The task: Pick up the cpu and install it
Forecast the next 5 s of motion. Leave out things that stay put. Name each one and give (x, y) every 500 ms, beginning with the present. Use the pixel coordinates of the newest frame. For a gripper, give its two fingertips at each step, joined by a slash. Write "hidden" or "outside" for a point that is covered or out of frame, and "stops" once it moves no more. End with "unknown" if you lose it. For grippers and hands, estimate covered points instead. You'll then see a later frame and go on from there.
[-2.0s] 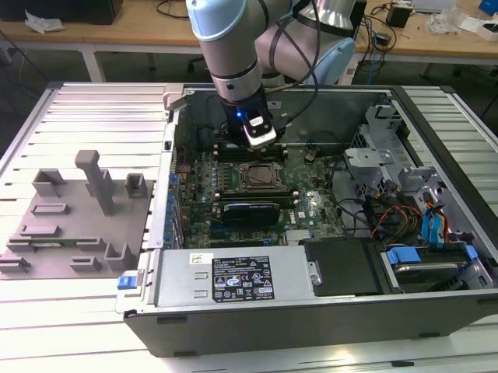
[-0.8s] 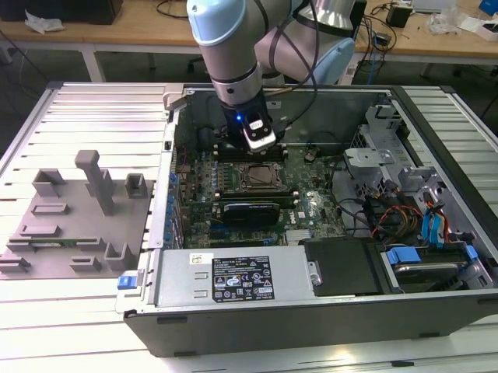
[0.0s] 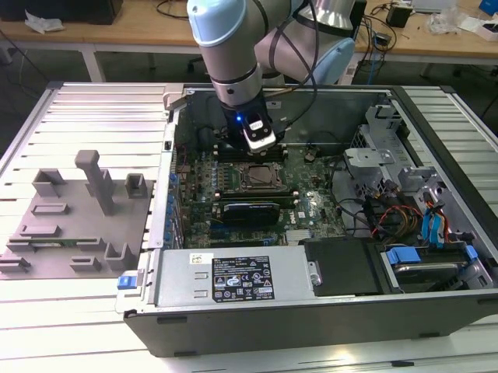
gripper: (260, 162)/(260, 162) (265, 162)/(264, 162) (268, 162)/(268, 162) (268, 162)/(268, 162) (268, 161)/(268, 161) (268, 159)/(268, 159) (269, 154)/(269, 154) (268, 157)/(267, 157) (262, 160)/(262, 160) (260, 162)/(260, 162) (260, 169)/(260, 169)

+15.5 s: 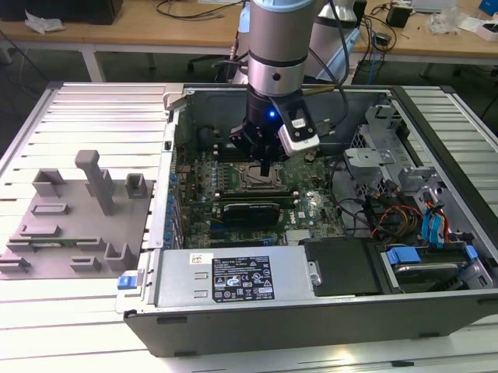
gripper: (264, 174)/(264, 174) (264, 175)/(264, 175) (264, 175)/(264, 175) (263, 176)/(262, 176) (262, 176)/(262, 176) (258, 177)/(258, 177) (255, 178)/(254, 178) (255, 180)/(254, 180) (253, 182)/(253, 182) stops

